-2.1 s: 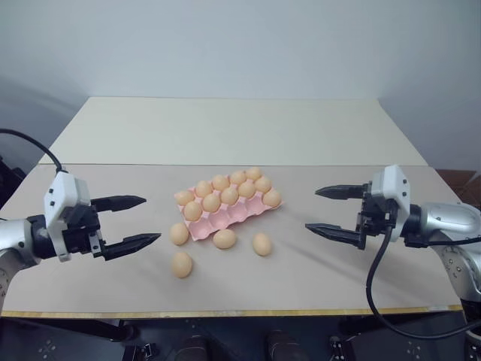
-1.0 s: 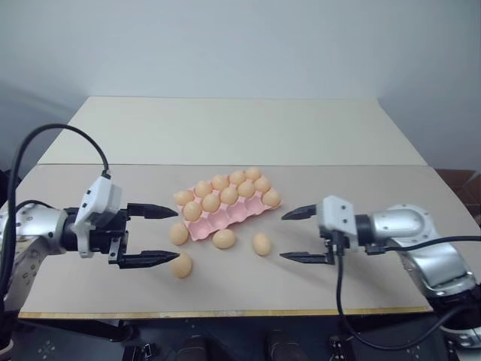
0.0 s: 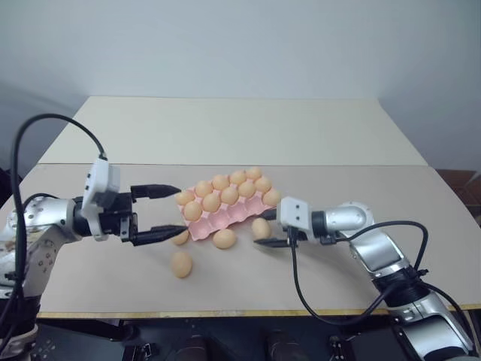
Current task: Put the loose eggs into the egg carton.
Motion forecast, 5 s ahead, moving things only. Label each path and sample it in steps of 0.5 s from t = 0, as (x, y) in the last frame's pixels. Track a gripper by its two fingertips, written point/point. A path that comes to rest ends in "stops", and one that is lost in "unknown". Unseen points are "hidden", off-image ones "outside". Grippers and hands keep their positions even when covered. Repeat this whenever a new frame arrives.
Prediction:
brown egg: (261, 229) (256, 203) stops
brown egg: (224, 239) (224, 239) (224, 239) (224, 239) (224, 239) (224, 241) (228, 233) (233, 219) (238, 208) stops
left gripper: (181, 190)/(188, 227) (177, 186)/(187, 221) (160, 197)/(167, 234) (148, 208)/(153, 245) (152, 212)/(155, 250) (155, 215)/(157, 254) (156, 211)/(158, 250) (157, 204)/(161, 243) (158, 198)/(162, 237) (160, 212)/(161, 253) (162, 227)/(160, 269)
right gripper: (256, 217)/(253, 241) (258, 181)/(249, 206) (298, 197)/(293, 230) (306, 207)/(307, 245) (254, 217)/(256, 254) (224, 228)/(226, 259) (226, 219)/(226, 247) (234, 200)/(228, 229) (245, 180)/(237, 212) (275, 187)/(271, 222) (306, 194)/(304, 232)

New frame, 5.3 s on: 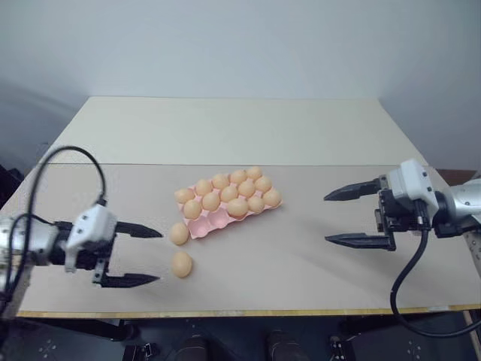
brown egg: (181, 265) (184, 258) (187, 249) (208, 220) (222, 210) (220, 217) stops
left gripper: (163, 235)/(159, 278) (181, 243)/(176, 279) (194, 237)/(189, 266) (215, 208)/(216, 230) (224, 191)/(229, 218) (207, 182)/(214, 215) (138, 208)/(142, 245) (138, 213)/(144, 252) (150, 210)/(155, 246) (177, 213)/(181, 244) (185, 220)/(188, 244)
right gripper: (324, 199)/(325, 238) (322, 197)/(322, 237) (321, 195)/(320, 236) (320, 193)/(318, 233) (320, 191)/(317, 231) (319, 190)/(316, 230) (319, 193)/(316, 232) (318, 200)/(317, 238) (317, 196)/(317, 235) stops

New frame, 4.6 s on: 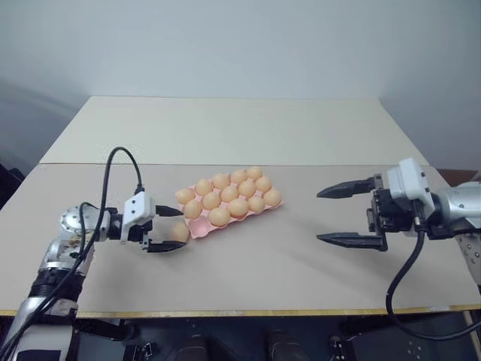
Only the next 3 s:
brown egg: (179, 234) (180, 232) (160, 236) (180, 217) (198, 224) stops
left gripper: (183, 214)/(187, 244) (186, 222)/(188, 244) (163, 225)/(168, 247) (185, 205)/(190, 230) (198, 202)/(203, 231) (165, 188)/(173, 222) (139, 201)/(151, 238)
right gripper: (316, 196)/(316, 236) (319, 196)/(319, 236) (319, 193)/(316, 233) (316, 183)/(313, 222) (320, 183)/(315, 223) (320, 185)/(315, 224) (322, 191)/(319, 229)

